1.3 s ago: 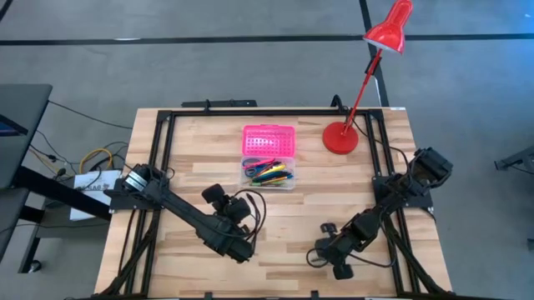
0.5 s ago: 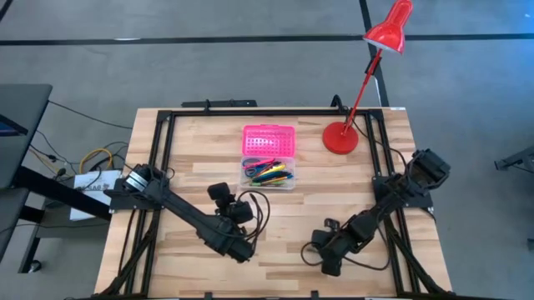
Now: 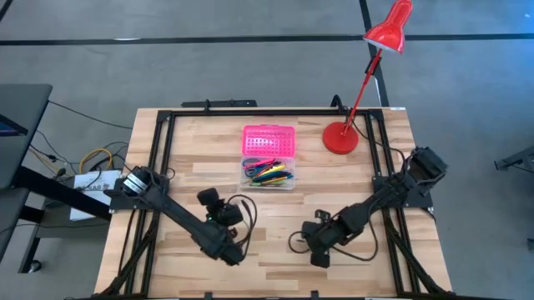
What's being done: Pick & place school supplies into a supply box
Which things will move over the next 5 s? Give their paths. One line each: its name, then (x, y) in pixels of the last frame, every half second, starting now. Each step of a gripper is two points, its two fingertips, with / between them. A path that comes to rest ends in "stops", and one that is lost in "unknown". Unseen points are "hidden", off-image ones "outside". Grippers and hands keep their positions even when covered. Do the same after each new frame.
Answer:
pink-lidded supply box: (269, 157) (269, 157) (269, 157) (269, 157) (269, 157) (269, 157) (268, 158) (268, 164) (269, 177) (272, 194) (274, 207)
robot's left gripper: (223, 198)/(225, 201) (218, 207)/(220, 211) (217, 210)/(219, 214) (222, 201)/(224, 204) (221, 201)/(223, 204) (223, 204)/(226, 207) (223, 206)/(226, 208) (222, 209)/(225, 212) (220, 214)/(222, 216) (217, 217)/(220, 220) (219, 218)/(221, 221)
robot's right gripper: (310, 243)/(310, 243) (288, 211)/(288, 211) (278, 174)/(278, 174) (275, 179)/(275, 179) (272, 182)/(272, 177) (261, 180)/(263, 174) (263, 181)/(264, 177) (263, 190)/(264, 185) (267, 208)/(267, 203) (273, 226)/(273, 220) (280, 241)/(279, 236)

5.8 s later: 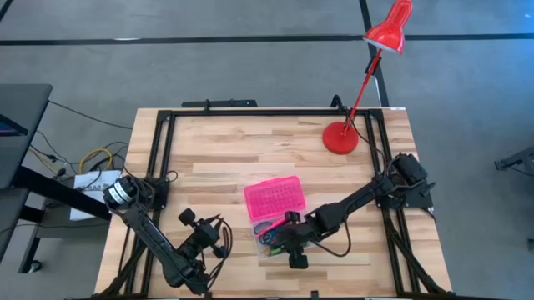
robot's left gripper: (219, 214)/(222, 217) (224, 206)/(227, 209) (220, 184)/(223, 187) (220, 177)/(223, 179) (227, 174)/(229, 176) (216, 139)/(219, 142) (229, 145)/(232, 148) (250, 169)/(251, 173) (262, 165)/(262, 168) (267, 174)/(267, 177) (262, 166)/(262, 169)
robot's right gripper: (282, 250)/(282, 244) (281, 249)/(280, 243) (278, 249)/(277, 243) (278, 250)/(278, 244) (273, 250)/(273, 244) (265, 250)/(265, 244) (268, 246)/(269, 240) (273, 246)/(274, 240) (281, 260)/(283, 255) (296, 275)/(298, 270) (307, 262)/(309, 260)

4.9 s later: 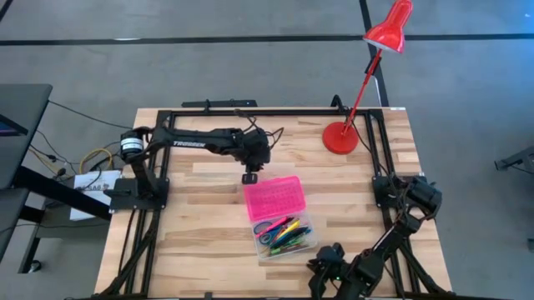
robot's left gripper: (264, 166)/(264, 169) (255, 174)/(255, 177) (247, 183)/(247, 186) (246, 194)/(246, 197) (240, 197)/(240, 200) (244, 195)/(244, 198) (252, 199)/(252, 202) (256, 209)/(255, 212) (267, 213)/(266, 217) (270, 210)/(270, 213) (277, 224)/(276, 227)
robot's right gripper: (307, 266)/(308, 263) (307, 249)/(309, 247) (313, 239)/(315, 237) (315, 228)/(317, 226) (314, 219)/(317, 217) (314, 218)/(317, 216) (310, 218)/(313, 216) (304, 217)/(306, 215) (298, 215)/(300, 213) (309, 216)/(310, 215) (310, 222)/(310, 222)

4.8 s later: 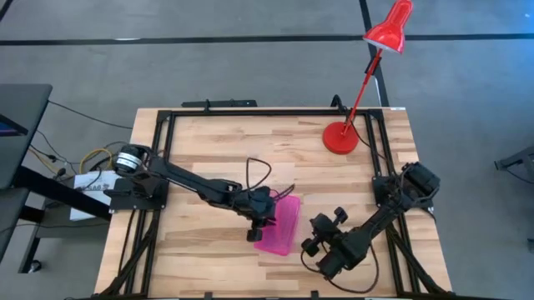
pink-lidded supply box: (277, 224) (277, 218) (276, 206) (275, 198) stops
robot's left gripper: (275, 220)/(275, 224) (276, 219)/(276, 223) (275, 204)/(277, 207) (274, 198)/(276, 200) (273, 194)/(275, 197) (275, 195)/(276, 198) (273, 196)/(275, 199) (273, 196)/(274, 198) (282, 202)/(283, 205) (277, 170)/(278, 175) (234, 143)/(234, 148)
robot's right gripper: (310, 219)/(311, 219) (311, 221)/(311, 221) (310, 220)/(310, 220) (310, 220)/(310, 220) (310, 221)/(310, 221) (310, 221)/(310, 220) (310, 220)/(310, 220) (310, 220)/(310, 220) (309, 221)/(309, 221) (305, 193)/(305, 193) (330, 162)/(330, 162)

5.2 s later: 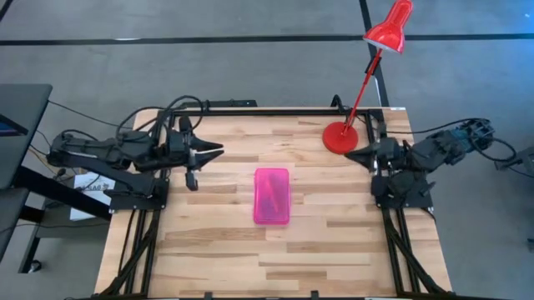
robot's left gripper: (225, 144)/(226, 149) (215, 149)/(215, 153) (209, 154)/(210, 157) (208, 156)/(209, 159) (209, 159)/(209, 162) (213, 163)/(213, 164) (209, 167)/(210, 170) (200, 174)/(200, 178) (201, 173)/(200, 176) (205, 170)/(205, 174) (208, 182)/(208, 186)
robot's right gripper: (343, 156)/(343, 156) (350, 168)/(350, 168) (350, 166)/(350, 166) (342, 164)/(342, 164) (334, 172)/(334, 172) (334, 172)/(334, 172) (334, 171)/(334, 171) (334, 174)/(334, 174) (335, 166)/(335, 166) (334, 173)/(334, 173) (335, 175)/(335, 175)

